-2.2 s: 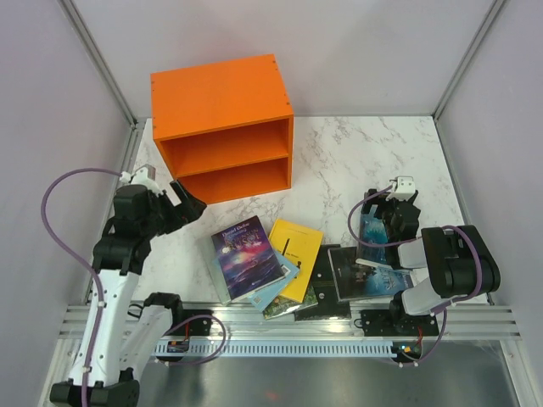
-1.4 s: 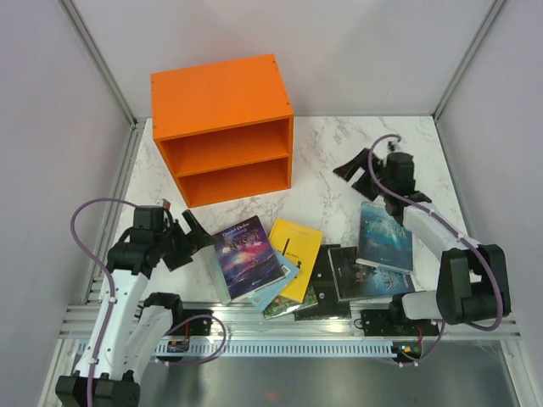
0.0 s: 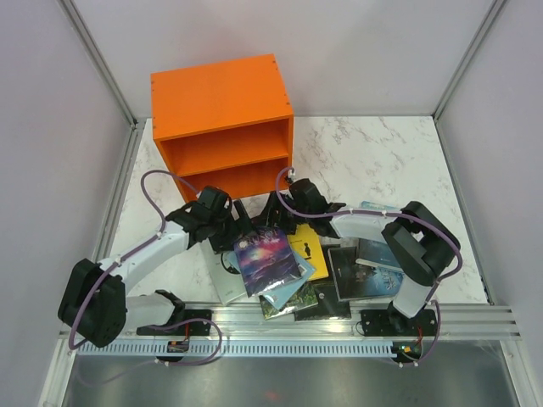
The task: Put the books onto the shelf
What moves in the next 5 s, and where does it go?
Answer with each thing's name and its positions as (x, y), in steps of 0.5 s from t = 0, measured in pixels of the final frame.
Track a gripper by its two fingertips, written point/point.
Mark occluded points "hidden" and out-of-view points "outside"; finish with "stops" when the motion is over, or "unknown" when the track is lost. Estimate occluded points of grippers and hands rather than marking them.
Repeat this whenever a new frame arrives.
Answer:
purple Robinson Crusoe book: (265, 256) (267, 256) (268, 255) (277, 249) (269, 228) (266, 215) (247, 158) (195, 94) (182, 93) (179, 102) (179, 105)
robot's left gripper: (236, 247)/(258, 234) (240, 244)/(261, 230) (238, 237)/(259, 222) (231, 236)/(250, 222) (238, 235)/(251, 228) (249, 228)/(250, 228) (236, 176)/(238, 175) (174, 101)/(176, 98) (165, 96)/(166, 93) (148, 115)/(161, 96) (113, 134)/(136, 109)
robot's right gripper: (254, 225)/(269, 229) (269, 229)/(277, 232) (278, 227)/(281, 228) (287, 222)/(290, 223) (285, 193)/(287, 194) (286, 183)/(286, 184) (284, 176)/(289, 187) (290, 183)/(295, 193) (288, 187)/(294, 198) (289, 194)/(296, 205) (289, 202)/(299, 212)

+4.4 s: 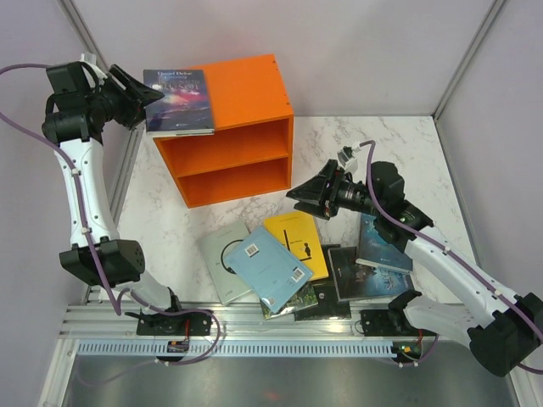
light blue book: (268, 267) (268, 267) (268, 267) (268, 267) (275, 266) (280, 260) (274, 239) (272, 222) (270, 213) (269, 206) (268, 200)
robot's left gripper: (152, 110)/(162, 95) (116, 127)/(138, 102) (156, 221)/(177, 199) (224, 278)/(246, 263) (246, 276)/(264, 258) (246, 269)/(264, 251) (247, 257)/(263, 241) (240, 228)/(252, 215) (236, 216)/(245, 205) (232, 223)/(242, 212) (243, 211)/(246, 206)
robot's right gripper: (288, 193)/(295, 204) (290, 199)/(298, 210) (293, 241)/(308, 249) (290, 248)/(305, 252) (278, 263)/(288, 266) (283, 268)/(284, 268) (278, 245)/(279, 246) (276, 227)/(277, 228) (275, 217)/(275, 218) (275, 214)/(275, 216) (274, 207)/(273, 208)

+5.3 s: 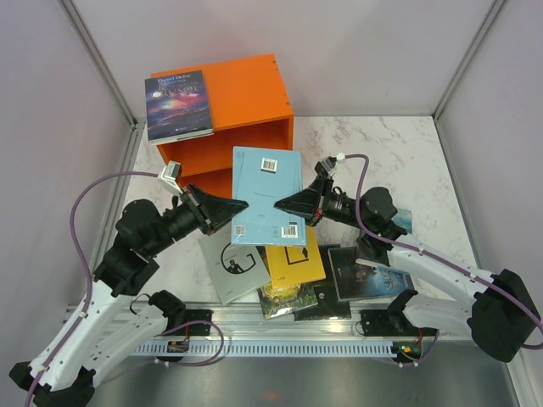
light blue book: (268, 196) (243, 158) (194, 101) (172, 85) (177, 93) (177, 99) stops
yellow book: (293, 249) (293, 249) (293, 249) (293, 249) (293, 249) (293, 249) (293, 249) (293, 249) (293, 249) (293, 246) (290, 223)
robot's left gripper: (247, 204)/(247, 203) (221, 168)/(222, 168) (184, 96)/(185, 95) (151, 84)/(152, 83) (156, 98)/(157, 97) (141, 111)/(153, 92) (124, 136)/(143, 112) (155, 205)/(174, 182) (166, 226)/(185, 205) (172, 231)/(191, 211) (192, 222)/(207, 207)
robot's right gripper: (275, 204)/(274, 206) (287, 188)/(278, 200) (297, 199)/(291, 210) (298, 206)/(295, 217) (289, 205)/(290, 217) (288, 203)/(290, 216) (288, 206)/(296, 217) (303, 230)/(325, 239) (299, 236)/(317, 245) (298, 238)/(298, 238) (305, 213)/(305, 213)

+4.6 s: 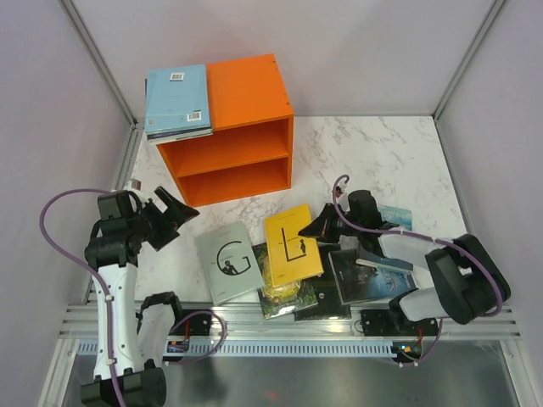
yellow book: (293, 244) (288, 215) (282, 202) (279, 199) (280, 194) (278, 188) (243, 147) (190, 80) (183, 83) (178, 86) (177, 93)
robot's left gripper: (179, 232)/(197, 213) (201, 221)/(215, 208) (239, 225)/(251, 216) (275, 218)/(277, 217) (260, 213)/(266, 209) (258, 209)/(259, 208) (225, 170)/(227, 169) (176, 98)/(177, 96) (151, 86)/(152, 84) (160, 97)/(160, 96) (150, 111)/(156, 98)
robot's right gripper: (301, 234)/(302, 234) (303, 202)/(303, 203) (297, 190)/(297, 191) (293, 186)/(293, 187) (294, 182)/(294, 184) (294, 179)/(294, 180) (298, 177)/(298, 187) (306, 190)/(305, 198) (307, 198)/(308, 206) stops

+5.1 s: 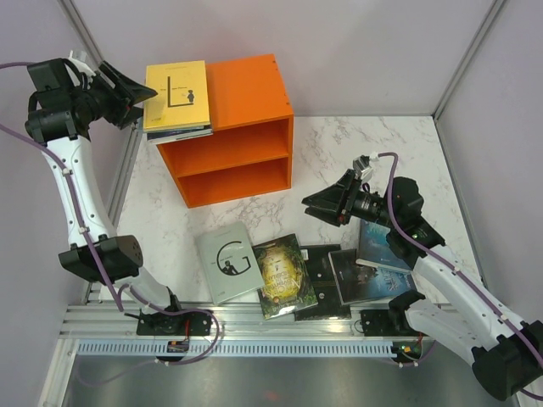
green and gold Alice book: (285, 276) (285, 276) (285, 276) (284, 276) (281, 277) (275, 280) (269, 281) (262, 281) (256, 279) (258, 274) (276, 262)
grey book with letter G: (230, 263) (230, 263) (230, 263) (230, 263) (229, 263) (227, 265) (222, 264) (215, 264) (210, 264) stops
robot's left gripper: (145, 110)/(155, 93) (114, 134)/(135, 108) (145, 208)/(165, 183) (157, 222)/(176, 198) (161, 224)/(179, 200) (161, 224)/(179, 201) (162, 224)/(179, 201) (163, 225)/(181, 202) (164, 225)/(181, 202) (172, 221)/(189, 200) (221, 247)/(234, 233)
robot's right gripper: (304, 199)/(306, 208) (304, 203)/(307, 211) (304, 237)/(315, 245) (306, 261)/(317, 268) (296, 268)/(303, 273) (297, 268)/(309, 272) (288, 268)/(297, 272) (277, 276)/(280, 279) (270, 277)/(270, 277) (281, 264)/(281, 264) (302, 244)/(302, 244)

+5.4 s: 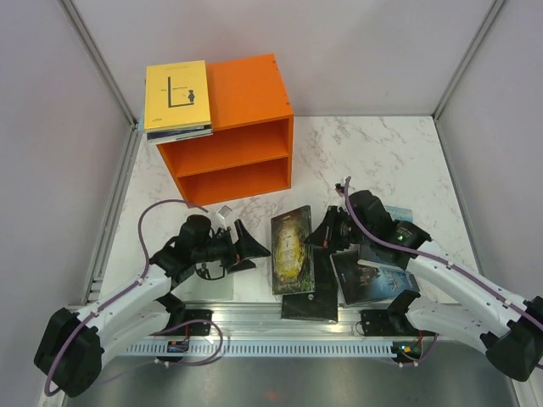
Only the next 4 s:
green and gold Alice book: (292, 251) (280, 235) (274, 227) (265, 226) (257, 221) (251, 216) (245, 211) (225, 190) (216, 176)
robot's left gripper: (255, 263)/(269, 252) (257, 250)/(265, 240) (254, 236)/(254, 236) (257, 231)/(256, 229) (250, 225)/(250, 224) (245, 218)/(245, 216) (238, 222)/(242, 212) (201, 226)/(209, 215) (177, 255)/(193, 242)
robot's right gripper: (308, 240)/(308, 240) (302, 225)/(302, 225) (300, 217)/(300, 217) (291, 216)/(291, 216) (285, 225)/(292, 233) (276, 243)/(278, 246) (271, 231)/(272, 233) (256, 207)/(257, 208) (243, 196)/(244, 198)

